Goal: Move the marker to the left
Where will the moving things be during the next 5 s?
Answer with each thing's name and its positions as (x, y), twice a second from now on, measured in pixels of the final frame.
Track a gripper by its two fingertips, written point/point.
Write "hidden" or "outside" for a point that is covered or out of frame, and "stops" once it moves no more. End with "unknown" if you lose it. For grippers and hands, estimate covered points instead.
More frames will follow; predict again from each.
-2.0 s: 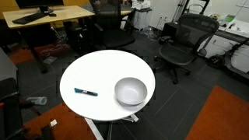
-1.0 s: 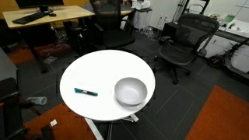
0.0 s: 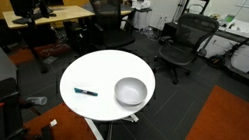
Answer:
gripper: (35, 27)/(46, 18) (34, 45)/(49, 33) (43, 58)/(59, 46) (58, 71)/(72, 58) (69, 80)/(82, 67) (75, 85)/(86, 73) (78, 89)/(87, 77) (81, 93)/(89, 81) (86, 96)/(93, 83) (88, 97)/(94, 88) (92, 93)/(94, 90)

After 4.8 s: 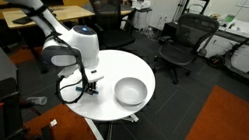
teal dry-erase marker: (87, 91) (87, 87) (86, 73) (88, 59) (90, 56) (92, 54) (94, 54) (95, 56) (97, 58) stops
gripper: (91, 94)/(94, 89) (92, 91)/(94, 88) (91, 75)/(92, 73) (94, 61)/(94, 59) (96, 53)/(96, 51) (97, 52)/(97, 51) (99, 55)/(99, 54) (100, 56)/(100, 55) (101, 56)/(101, 55) (102, 57)/(103, 51) (100, 53)/(101, 45)

